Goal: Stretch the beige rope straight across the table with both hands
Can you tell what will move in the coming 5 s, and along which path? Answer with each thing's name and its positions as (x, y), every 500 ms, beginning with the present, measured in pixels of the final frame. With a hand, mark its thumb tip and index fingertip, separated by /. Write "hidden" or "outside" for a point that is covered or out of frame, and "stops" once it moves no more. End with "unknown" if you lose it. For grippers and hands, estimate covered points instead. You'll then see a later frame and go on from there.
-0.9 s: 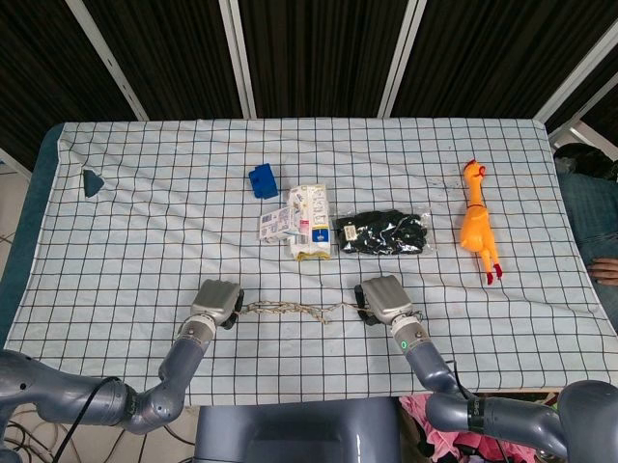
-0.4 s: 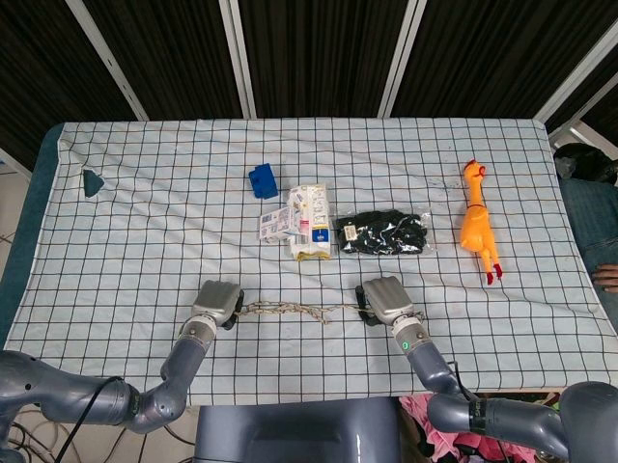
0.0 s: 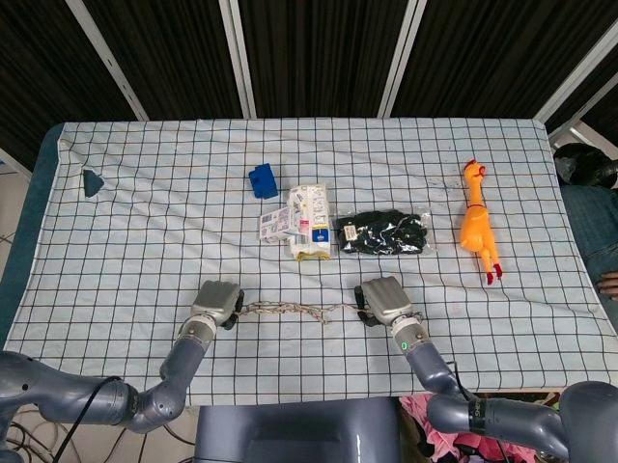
beige rope: (295, 309) (296, 308) (312, 280) (321, 274) (325, 274) (327, 282) (328, 292) (329, 297) stops
left robot hand: (237, 314)/(238, 309) (236, 312)/(237, 307) (213, 277)/(216, 271) (173, 259)/(176, 253) (151, 260)/(154, 255) (149, 269)/(151, 264) (153, 280)/(154, 275) (156, 284)/(158, 278) (152, 303)/(161, 257) (149, 285)/(159, 229) (95, 316)/(93, 252)
right robot hand: (360, 312)/(362, 306) (363, 308)/(365, 302) (407, 284)/(409, 278) (462, 277)/(465, 271) (495, 282)/(498, 276) (499, 294)/(502, 288) (490, 307)/(492, 301) (491, 310)/(495, 305) (491, 323)/(490, 279) (507, 289)/(514, 235) (502, 315)/(506, 256)

